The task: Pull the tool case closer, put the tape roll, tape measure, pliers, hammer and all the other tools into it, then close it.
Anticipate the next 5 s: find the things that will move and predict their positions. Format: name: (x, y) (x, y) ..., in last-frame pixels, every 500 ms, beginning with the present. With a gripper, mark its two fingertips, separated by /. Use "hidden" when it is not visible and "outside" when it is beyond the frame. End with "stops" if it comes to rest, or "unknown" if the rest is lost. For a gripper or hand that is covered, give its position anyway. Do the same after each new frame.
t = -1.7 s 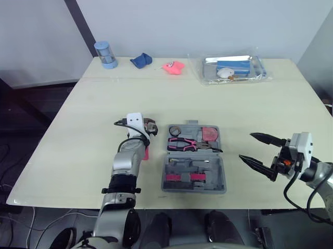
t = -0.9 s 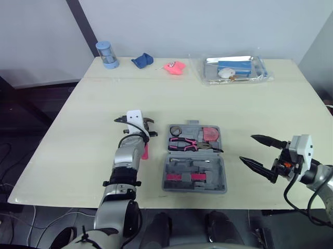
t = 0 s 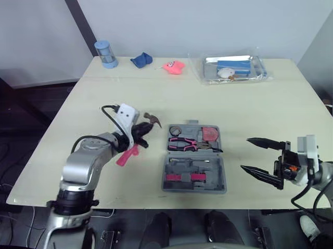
pink-handled hammer: (138, 140) (156, 149) (175, 158) (190, 166) (193, 165) (195, 165) (197, 164) stops
left gripper: (148, 123)/(152, 126) (171, 139)/(174, 143) (194, 156)/(196, 160) (212, 169)/(214, 174) (213, 168)/(214, 173) (216, 167)/(216, 175) (219, 159)/(217, 180) (214, 137)/(215, 159) (207, 141)/(208, 150) (205, 150)/(206, 155) (205, 159)/(205, 162)
right gripper: (247, 140)/(240, 165) (250, 143)/(242, 168) (254, 147)/(244, 171) (257, 149)/(246, 173) (257, 149)/(246, 173) (257, 151)/(246, 175) stops

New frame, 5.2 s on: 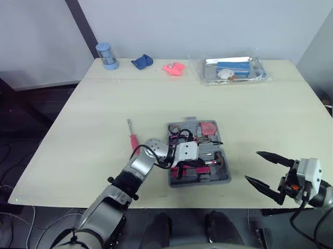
pink-handled hammer: (197, 164) (197, 165) (196, 167) (198, 166) (197, 167) (196, 172) (195, 174) (194, 174) (194, 173) (196, 171) (196, 171)
pink-handled screwdriver: (133, 139) (133, 141) (133, 144) (136, 143) (135, 145) (133, 146) (132, 146) (132, 146) (130, 145) (131, 142) (132, 141)
grey tool case: (197, 153) (197, 155) (196, 157) (198, 157) (197, 157) (195, 161) (195, 164) (194, 164) (194, 163) (196, 160) (196, 160)
left gripper: (205, 162)/(205, 164) (200, 163)/(200, 165) (201, 159)/(201, 161) (203, 158)/(203, 160) (202, 158)/(202, 160) (196, 163)/(196, 165) (196, 167)/(196, 169) (195, 172)/(195, 174) (185, 169)/(185, 171) (151, 150)/(153, 152) (108, 163)/(122, 169)
right gripper: (256, 152)/(245, 176) (257, 154)/(246, 177) (257, 154)/(246, 177) (258, 156)/(247, 179) (258, 155)/(247, 178) (257, 151)/(245, 174) (257, 150)/(245, 173) (257, 150)/(245, 173) (258, 151)/(246, 172) (269, 154)/(256, 172) (292, 170)/(277, 184)

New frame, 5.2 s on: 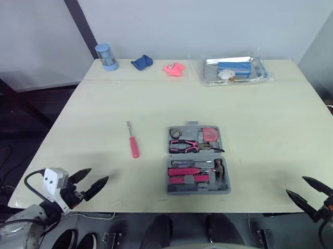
pink-handled screwdriver: (133, 141) (133, 141) (135, 140) (137, 139) (137, 139) (135, 140) (130, 144) (143, 144) (176, 161) (193, 181) (196, 188)
left gripper: (92, 169)/(109, 176) (101, 156)/(120, 158) (119, 144)/(138, 142) (126, 140)/(144, 137) (129, 140)/(146, 136) (132, 139)/(139, 138) (128, 141)/(133, 141) (145, 141)/(149, 144) (177, 157)/(179, 164) (194, 177)/(195, 185) (197, 185)/(198, 192)
right gripper: (302, 176)/(286, 189) (284, 163)/(272, 182) (256, 143)/(249, 169) (247, 137)/(242, 164) (246, 136)/(240, 163) (246, 136)/(240, 163) (244, 139)/(241, 168) (245, 143)/(242, 172) (250, 148)/(245, 176) (256, 156)/(250, 184) (257, 160)/(251, 188)

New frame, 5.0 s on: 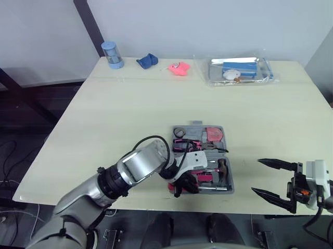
left gripper: (197, 185)/(198, 192) (200, 184)/(201, 190) (201, 184)/(202, 191) (206, 176)/(206, 198) (205, 178)/(205, 192) (204, 180)/(204, 187) (203, 183)/(203, 186) (200, 177)/(200, 179) (185, 157)/(185, 159) (166, 149)/(166, 151) (166, 154)/(166, 155)
right gripper: (257, 160)/(251, 188) (258, 159)/(251, 186) (259, 161)/(250, 188) (259, 160)/(250, 186) (258, 159)/(249, 185) (257, 157)/(249, 183) (257, 158)/(248, 184) (255, 157)/(246, 182) (247, 154)/(242, 168) (236, 153)/(236, 154) (227, 153)/(227, 154)

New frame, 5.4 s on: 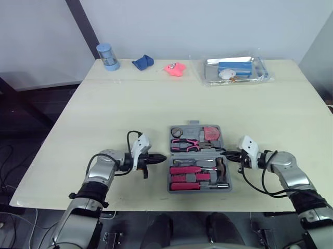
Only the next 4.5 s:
pink-handled hammer: (198, 169) (197, 169) (196, 176) (197, 179) (198, 182) (198, 184) stops
pink-handled screwdriver: (199, 186) (198, 186) (196, 193) (196, 197) (197, 201) (198, 204) stops
grey tool case: (198, 158) (197, 158) (197, 164) (198, 167) (198, 170) (198, 173) (198, 173) (198, 172) (197, 172) (197, 178)
left gripper: (166, 157)/(166, 159) (172, 154)/(172, 156) (172, 158)/(172, 159) (169, 162)/(169, 163) (166, 165)/(166, 167) (167, 172)/(167, 174) (181, 188)/(181, 190) (185, 192)/(185, 194) (181, 191)/(181, 193) (166, 192)/(166, 195)
right gripper: (220, 153)/(221, 154) (220, 153)/(220, 154) (221, 161)/(221, 162) (225, 160)/(226, 161) (230, 159)/(230, 161) (234, 154)/(232, 157) (231, 140)/(224, 146) (218, 144)/(212, 146) (214, 145)/(211, 147) (215, 143)/(219, 154)

